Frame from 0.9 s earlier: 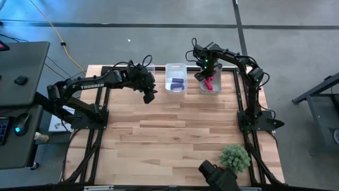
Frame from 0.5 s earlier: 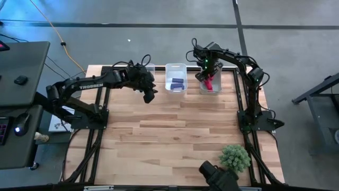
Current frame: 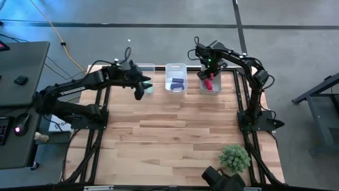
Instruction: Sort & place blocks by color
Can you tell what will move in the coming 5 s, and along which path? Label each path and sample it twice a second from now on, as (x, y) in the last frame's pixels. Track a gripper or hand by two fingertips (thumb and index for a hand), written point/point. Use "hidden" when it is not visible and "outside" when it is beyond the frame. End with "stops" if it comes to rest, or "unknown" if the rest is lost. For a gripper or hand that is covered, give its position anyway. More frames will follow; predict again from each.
robot's left gripper: (151, 81)/(153, 85) (140, 83)/(141, 87) (136, 98)/(136, 102) (132, 103)/(132, 108) (134, 104)/(134, 108) stops
robot's right gripper: (210, 80)/(214, 77) (208, 76)/(213, 74) (193, 80)/(197, 78) (183, 87)/(187, 85) (185, 86)/(188, 82) (210, 76)/(213, 71) (214, 92)/(215, 88) (213, 97)/(214, 94) (218, 93)/(219, 89) (218, 93)/(221, 91) (215, 101)/(217, 97)

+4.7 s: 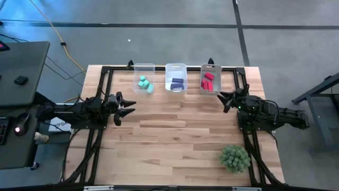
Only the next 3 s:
human hand: outside outside outside outside (5, 131)/(17, 122) (12, 124)/(24, 116) (12, 124)/(25, 116)
robot's right gripper: (217, 94)/(220, 92) (215, 101)/(217, 98) stops

